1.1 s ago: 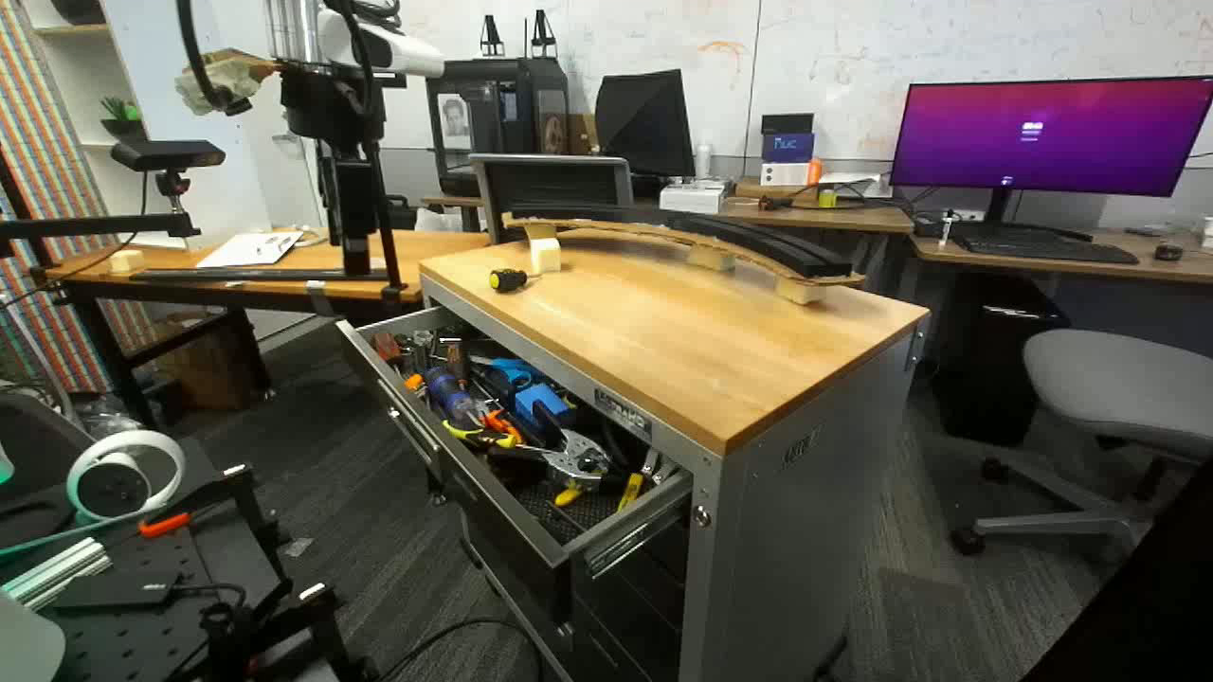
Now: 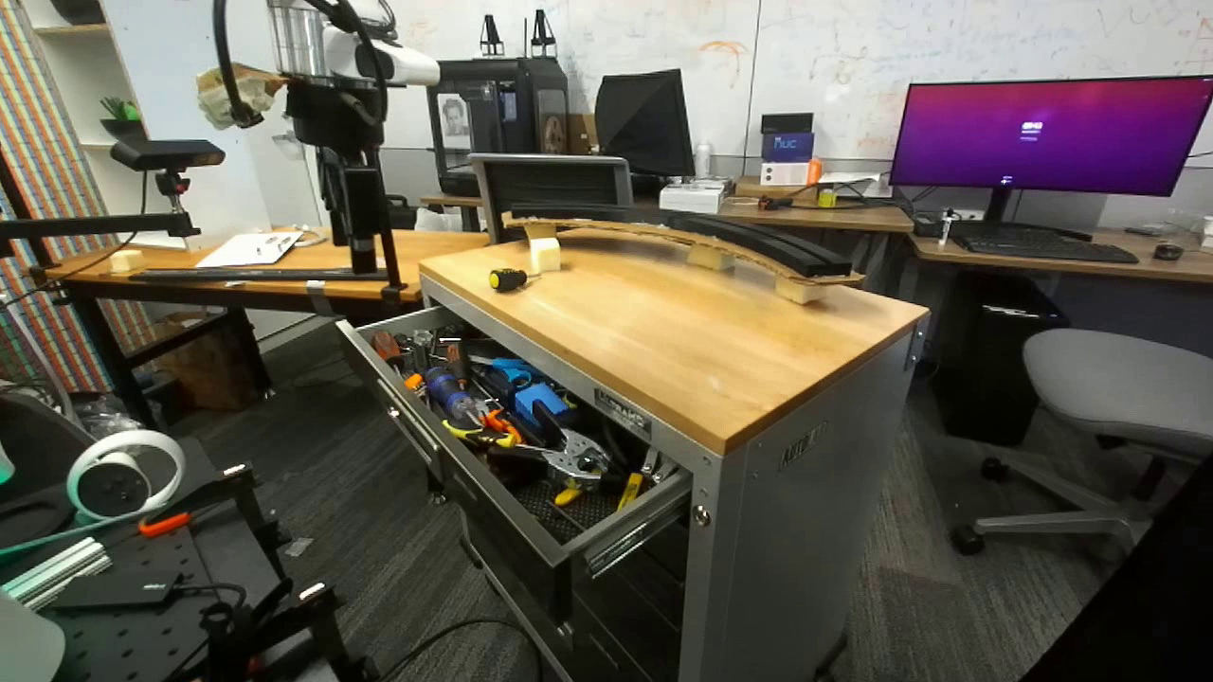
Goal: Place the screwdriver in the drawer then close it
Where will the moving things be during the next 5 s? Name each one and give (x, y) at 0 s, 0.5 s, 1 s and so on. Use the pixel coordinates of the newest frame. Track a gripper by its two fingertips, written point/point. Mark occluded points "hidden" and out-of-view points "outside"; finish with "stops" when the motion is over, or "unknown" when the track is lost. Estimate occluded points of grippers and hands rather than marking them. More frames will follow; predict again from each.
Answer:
stubby black and yellow screwdriver: (510, 280) (510, 280) (510, 280) (510, 280) (511, 279) (500, 281) (459, 290) (392, 309) (394, 345) (407, 361) (407, 362)
gripper: (367, 274)/(347, 250) (392, 260)/(365, 241) (469, 262)/(441, 245) (534, 259)/(507, 248) (529, 284)/(505, 277) (527, 283)/(517, 280) (478, 296)/(466, 294) (403, 312)/(389, 308) (384, 309)/(358, 297) (396, 331)/(362, 318) (337, 412)/(323, 405)

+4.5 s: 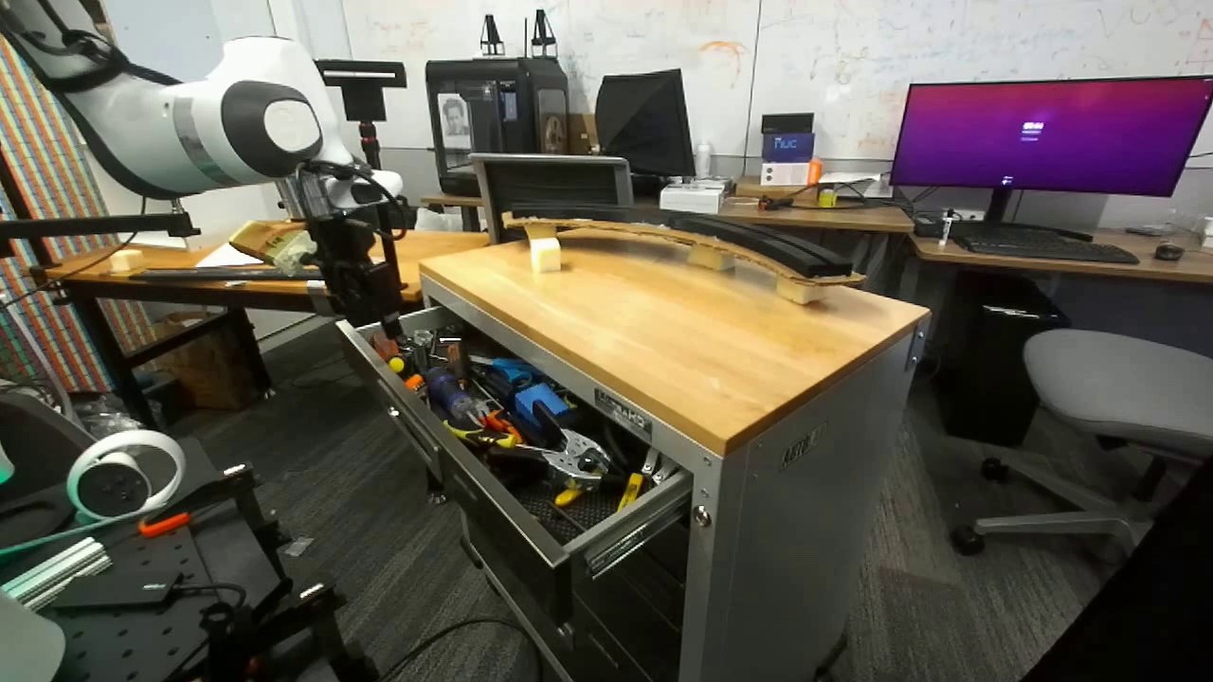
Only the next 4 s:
black metal tool drawer: (504, 434) (504, 434) (504, 434) (512, 430) (526, 423) (539, 417) (548, 414) stops
gripper: (395, 335)/(362, 323) (335, 415)/(322, 408) (350, 408)/(350, 407) (390, 370)/(389, 368) (424, 334)/(422, 333) (428, 340)/(426, 338) (432, 333)/(431, 332) (433, 397)/(421, 386) (388, 503)/(357, 482)

